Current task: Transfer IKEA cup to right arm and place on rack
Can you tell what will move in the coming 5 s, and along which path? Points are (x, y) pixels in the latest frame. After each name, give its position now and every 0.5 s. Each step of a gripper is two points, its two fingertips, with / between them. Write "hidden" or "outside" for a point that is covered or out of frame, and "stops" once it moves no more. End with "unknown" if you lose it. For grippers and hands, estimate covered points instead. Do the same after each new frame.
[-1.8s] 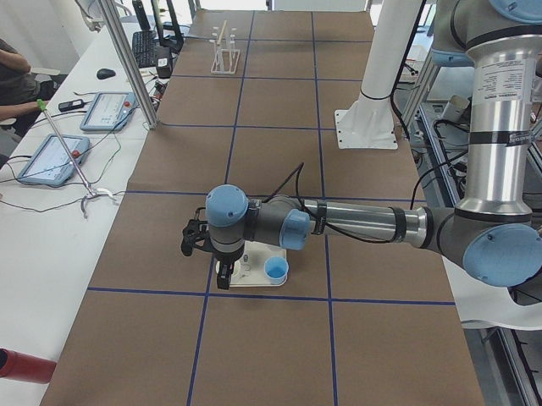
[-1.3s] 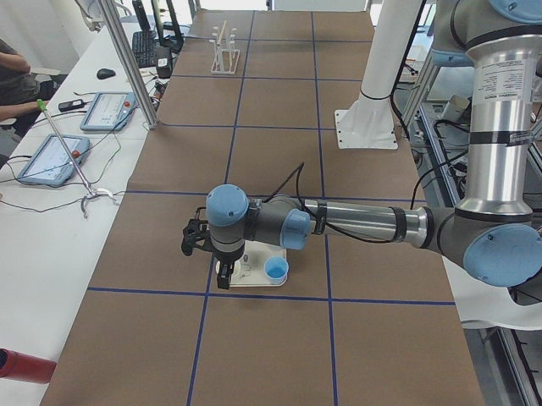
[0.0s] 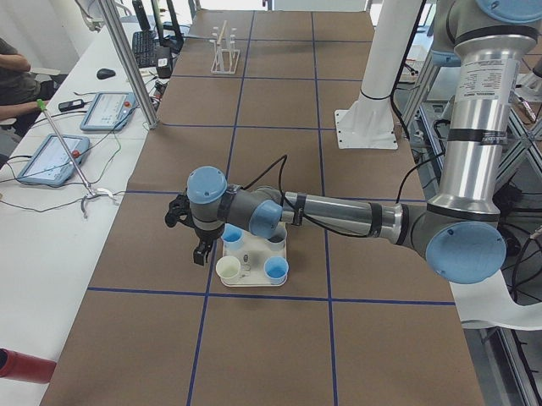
cream plastic cup: (229, 270) (229, 270) (229, 270) (229, 270) (229, 270) (229, 270) hidden hidden hidden (215, 264) hidden
robot's left gripper: (205, 260)/(218, 234) (194, 249)/(208, 224) (193, 254)/(207, 230) (203, 279)/(214, 253) (216, 285)/(226, 259) (221, 290)/(230, 265) (225, 291)/(232, 271) (226, 288)/(231, 274) (228, 282)/(229, 278) (223, 268)/(223, 268) (173, 259)/(174, 258)
robot's right gripper: (265, 7)/(266, 2) (258, 6)/(258, 1) (256, 9)/(256, 4) stops

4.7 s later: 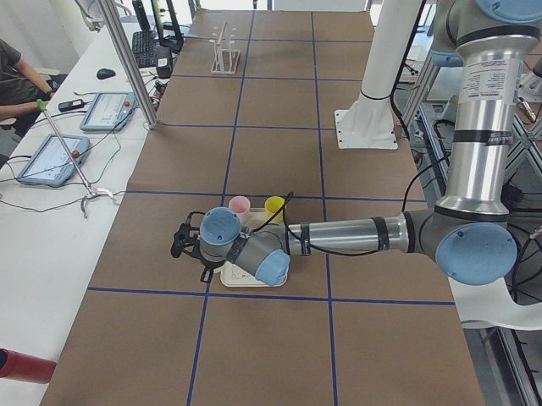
cream plastic cup: (215, 264) hidden hidden hidden hidden (210, 75) (208, 71) (207, 69) (211, 66) (217, 63) (220, 61)
robot's left gripper: (211, 268)/(211, 267) (152, 246)/(152, 245) (148, 193)/(148, 192) (187, 133)/(187, 132) (214, 100)/(213, 100) (219, 83)/(219, 83) (216, 76)/(216, 75) (215, 77)/(215, 76) (220, 72)/(220, 72) (226, 68)/(226, 68) (229, 64)/(229, 64)
robot's right gripper: (256, 11)/(256, 6) (256, 10)/(256, 6) (247, 7)/(249, 3) (233, 9)/(236, 6) (219, 20)/(226, 22) (216, 33)/(225, 42) (218, 37)/(228, 51) (220, 40)/(230, 54) (222, 45)/(232, 59) (219, 47)/(229, 62) (219, 49)/(229, 64)

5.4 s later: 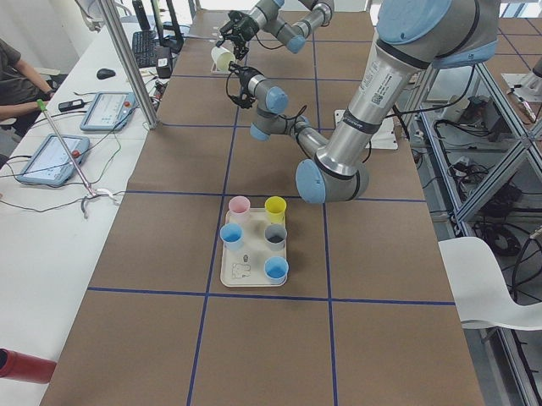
cream plastic cup: (223, 59) (224, 58) (220, 53) (215, 46) (211, 39) (212, 28) (212, 17) (215, 9) (224, 8) (228, 8) (230, 9)
robot's left gripper: (231, 64)/(231, 64) (233, 63)/(232, 63) (234, 63)/(233, 63) (239, 70)/(227, 64) (239, 72)/(225, 61) (229, 79)/(218, 61) (220, 103)/(213, 82) (211, 114)/(205, 91) stops
robot's right gripper: (218, 49)/(229, 64) (217, 50)/(227, 65) (216, 52)/(226, 66) (214, 51)/(222, 62) (200, 32)/(208, 43) (196, 17)/(203, 22) (204, 11)/(208, 9) (208, 9)/(211, 2) (219, 9)/(221, 3) (224, 13)/(226, 6) (228, 14)/(229, 7)

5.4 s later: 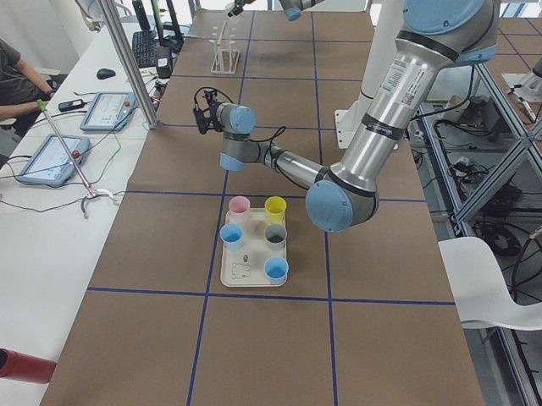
cream plastic cup: (231, 10) (231, 12) (230, 14) (230, 16) (230, 17) (231, 19) (232, 23) (233, 28) (235, 32) stops

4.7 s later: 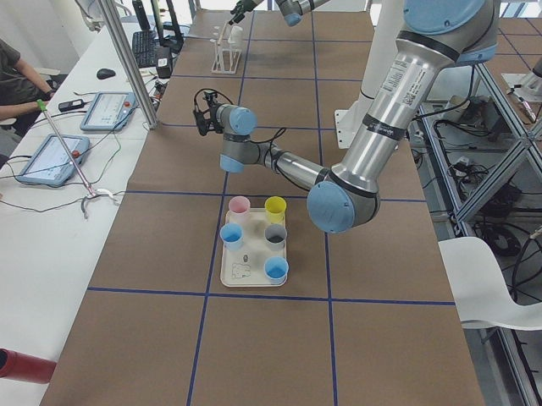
robot's left gripper: (212, 122)/(206, 99) (203, 132)/(198, 107) (194, 165)/(197, 138) (196, 204)/(204, 178) (190, 228)/(201, 205) (210, 243)/(221, 221) (216, 251)/(226, 230) (222, 250)/(232, 230) (224, 248)/(230, 237) (226, 245)/(228, 242) (226, 242)/(226, 241)
robot's right gripper: (230, 24)/(232, 15) (231, 14)/(233, 8) (233, 9)/(237, 9) (232, 11)/(238, 16) (231, 17)/(238, 24) (231, 21)/(239, 29) stops

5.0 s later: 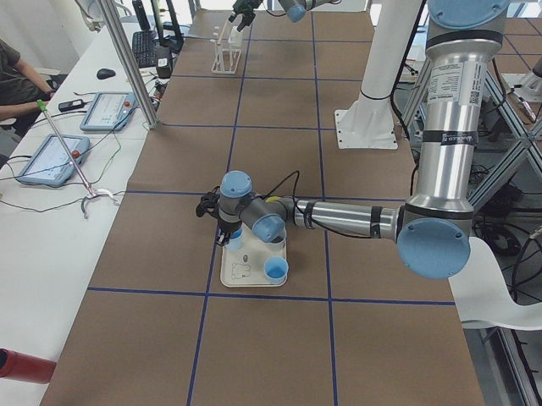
light blue plastic cup: (232, 237) (212, 222) (198, 201) (199, 156) (201, 111) (213, 80) (221, 62) (223, 60) (225, 57) (227, 56) (230, 55)
robot's left gripper: (226, 242)/(227, 241) (212, 237)/(212, 236) (185, 205)/(185, 204) (178, 162)/(178, 161) (203, 124)/(203, 123) (220, 87)/(220, 86) (227, 69)/(227, 68) (227, 66)/(227, 65) (232, 64)/(231, 64) (234, 61)/(233, 61) (236, 61)/(236, 61)
robot's right gripper: (231, 23)/(239, 32) (231, 24)/(239, 32) (232, 24)/(239, 32) (232, 23)/(239, 32) (232, 21)/(239, 31) (232, 18)/(240, 31) (237, 24)/(244, 40) (240, 35)/(248, 52) (238, 40)/(246, 57) stops

